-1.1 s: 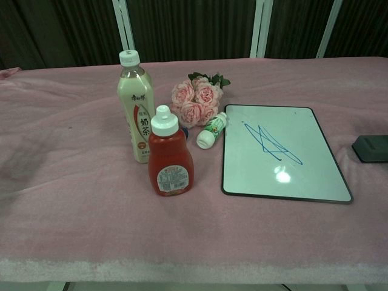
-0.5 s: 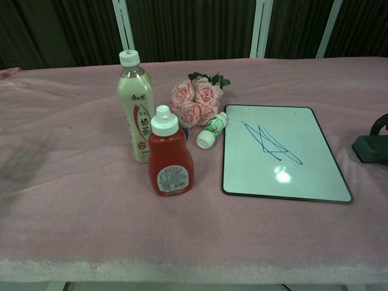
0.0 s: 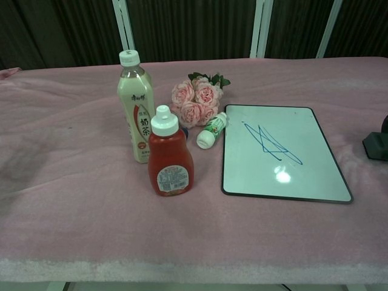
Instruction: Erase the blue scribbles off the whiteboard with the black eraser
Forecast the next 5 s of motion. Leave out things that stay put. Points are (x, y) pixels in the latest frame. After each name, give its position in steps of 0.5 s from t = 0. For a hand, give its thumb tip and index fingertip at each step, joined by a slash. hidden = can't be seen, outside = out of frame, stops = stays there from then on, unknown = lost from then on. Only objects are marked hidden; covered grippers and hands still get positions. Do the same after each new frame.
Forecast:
black eraser: (387, 147) (383, 139) (324, 126) (293, 143) (288, 146) (272, 131) (261, 119) (273, 123) (295, 156) (336, 156) (387, 133)
right five-fingered robot hand: (387, 159)/(383, 135) (377, 147)/(373, 126) (313, 132)/(308, 111) (281, 150)/(277, 129) (276, 153)/(272, 133) (258, 139)/(259, 119) (247, 126)/(249, 107) (259, 130)/(261, 112) (279, 165)/(275, 142) (319, 169)/(311, 141) (386, 144)/(385, 118)

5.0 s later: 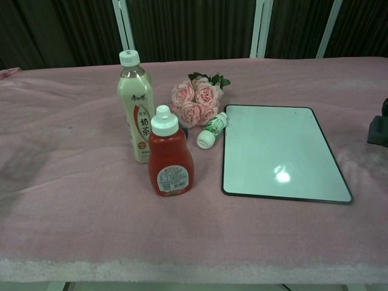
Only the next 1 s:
black eraser: (387, 133) (387, 148) (387, 148)
right five-fingered robot hand: (386, 144)/(385, 118) (387, 159)/(363, 122) outside

